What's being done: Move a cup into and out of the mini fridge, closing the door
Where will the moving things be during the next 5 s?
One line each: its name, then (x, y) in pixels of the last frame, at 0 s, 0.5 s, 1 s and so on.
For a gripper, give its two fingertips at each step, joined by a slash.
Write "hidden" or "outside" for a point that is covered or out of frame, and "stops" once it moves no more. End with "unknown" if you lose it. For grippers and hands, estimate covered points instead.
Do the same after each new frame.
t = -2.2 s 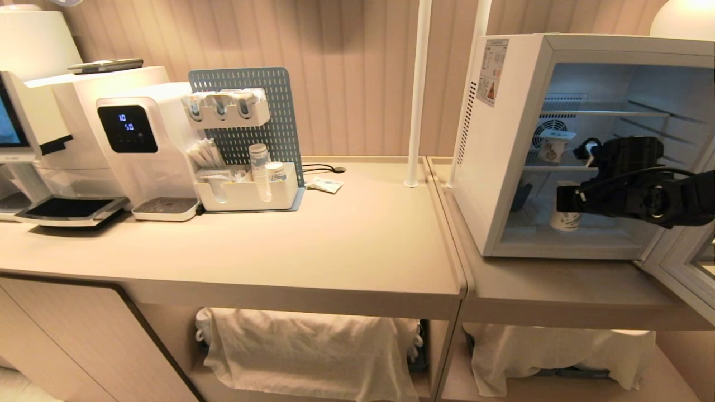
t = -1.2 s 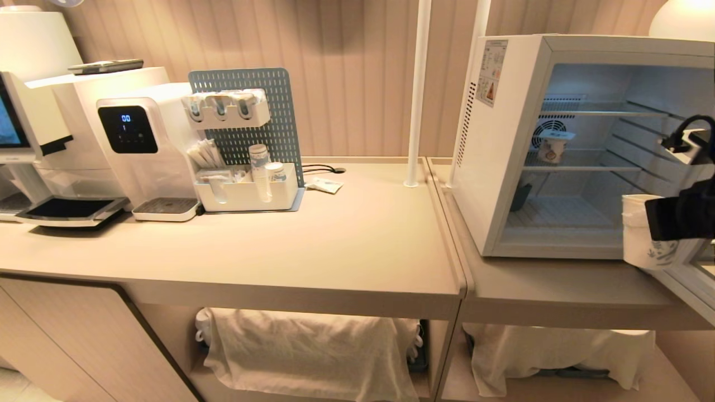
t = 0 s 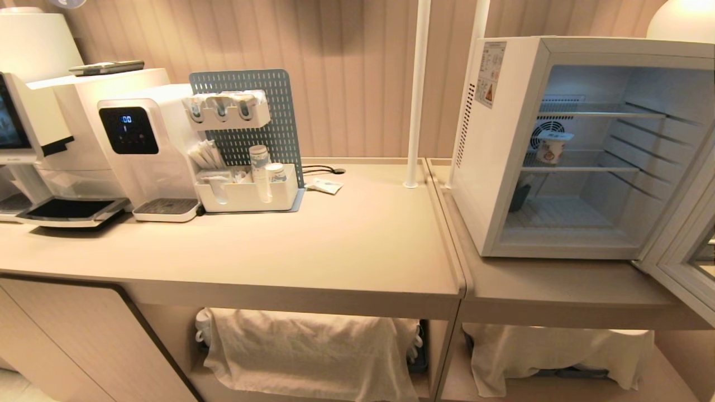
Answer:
small lidded yogurt cup: (552, 147) (552, 148) (551, 148) (551, 148) (570, 147) (609, 147) (650, 147) hidden hidden hidden hidden

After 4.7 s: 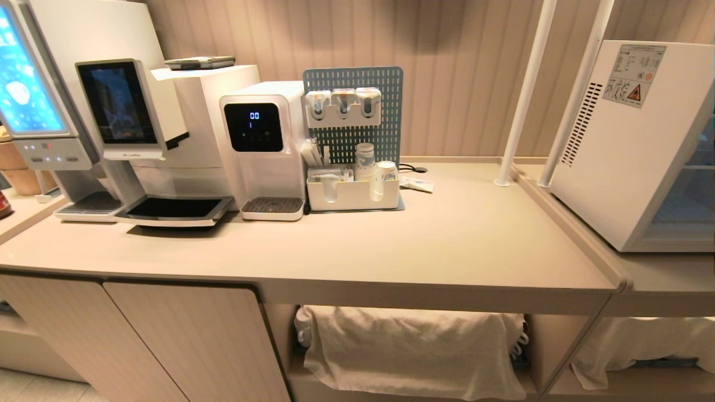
white paper cup with blue print: hidden hidden hidden (468, 198) (461, 212) (460, 224) stops
robot's right gripper: outside (597, 189)/(615, 192) (485, 189)/(498, 189) (455, 185)/(467, 181) (454, 215)/(465, 211) (451, 224)/(462, 220) (444, 228)/(467, 221) (452, 221)/(482, 212) (486, 197)/(504, 191) (608, 193)/(610, 192) outside

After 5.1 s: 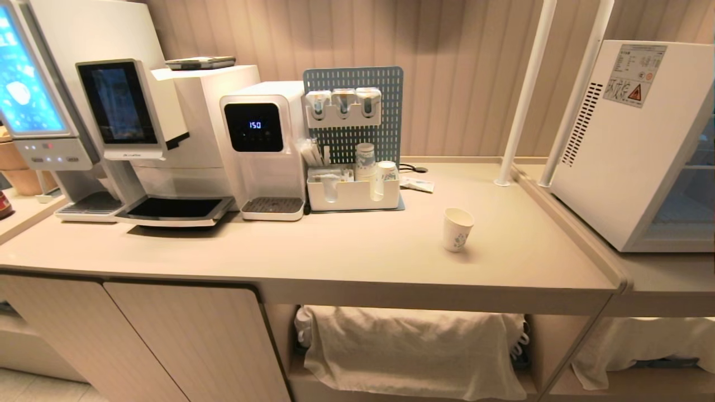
white paper cup with blue print: (458, 229) (458, 229) (453, 229) (446, 230) (411, 231) (371, 232) (333, 232) (312, 234) (291, 235) (279, 251) (275, 261)
small lidded yogurt cup: hidden hidden hidden hidden (645, 146) (602, 146) (562, 145) (541, 146) (519, 147) (528, 156) (538, 162)

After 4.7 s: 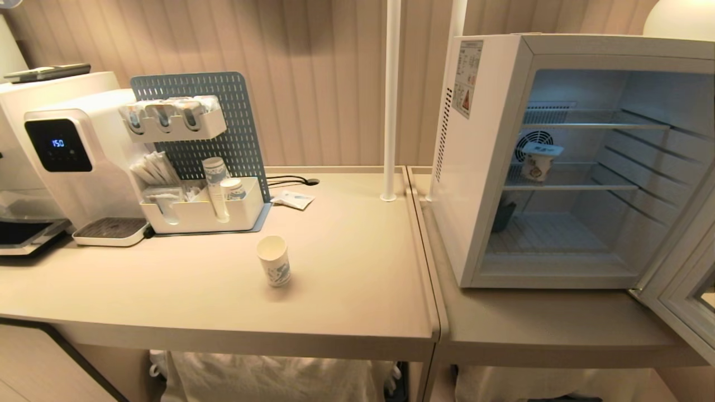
robot's right gripper: outside outside outside (664, 240)/(665, 240) (544, 199)/(545, 199) (559, 191)/(560, 191) (551, 192)/(570, 187) (538, 195)/(572, 188) (530, 185)/(568, 177) (544, 168)/(586, 160) (543, 165)/(586, 157)

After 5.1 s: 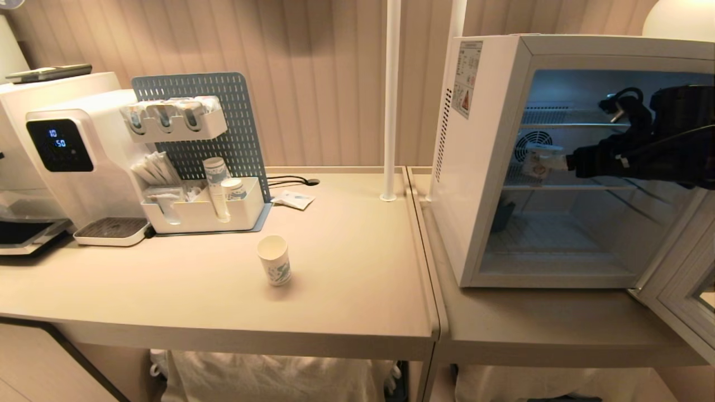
small lidded yogurt cup: (541, 162) (542, 162) (542, 162) (543, 161) (532, 157) (526, 155) stops
robot's right gripper: (541, 165)/(583, 158) (532, 168)/(573, 162) (527, 164)/(568, 157) (531, 160)/(563, 154) (545, 160)/(546, 160) (545, 161)/(549, 160) (526, 165)/(552, 161) (511, 159)/(544, 152) (506, 156)/(542, 148) (513, 157)/(552, 148) (516, 157)/(555, 148)

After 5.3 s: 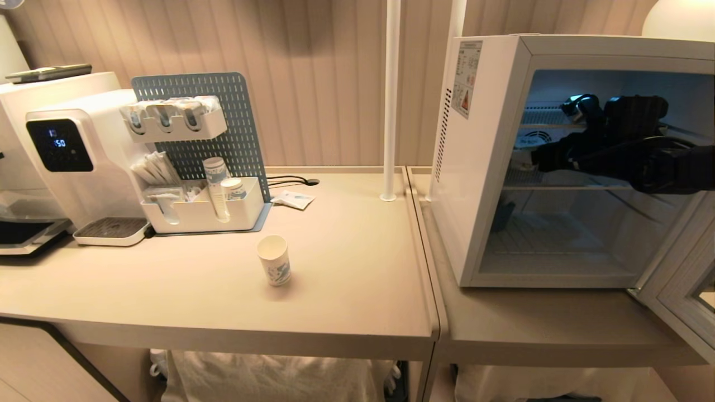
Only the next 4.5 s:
small lidded yogurt cup: (525, 155) (523, 155) (522, 155) (527, 155) (531, 155) (535, 155) (560, 161) (602, 172) hidden hidden
robot's right gripper: (511, 158)/(549, 149) (507, 157)/(544, 148) (506, 160)/(544, 151) (512, 162)/(540, 156) (522, 164)/(533, 161) (528, 162)/(540, 160) (553, 167)/(565, 164) (600, 182)/(615, 179) (674, 229)/(695, 223) outside

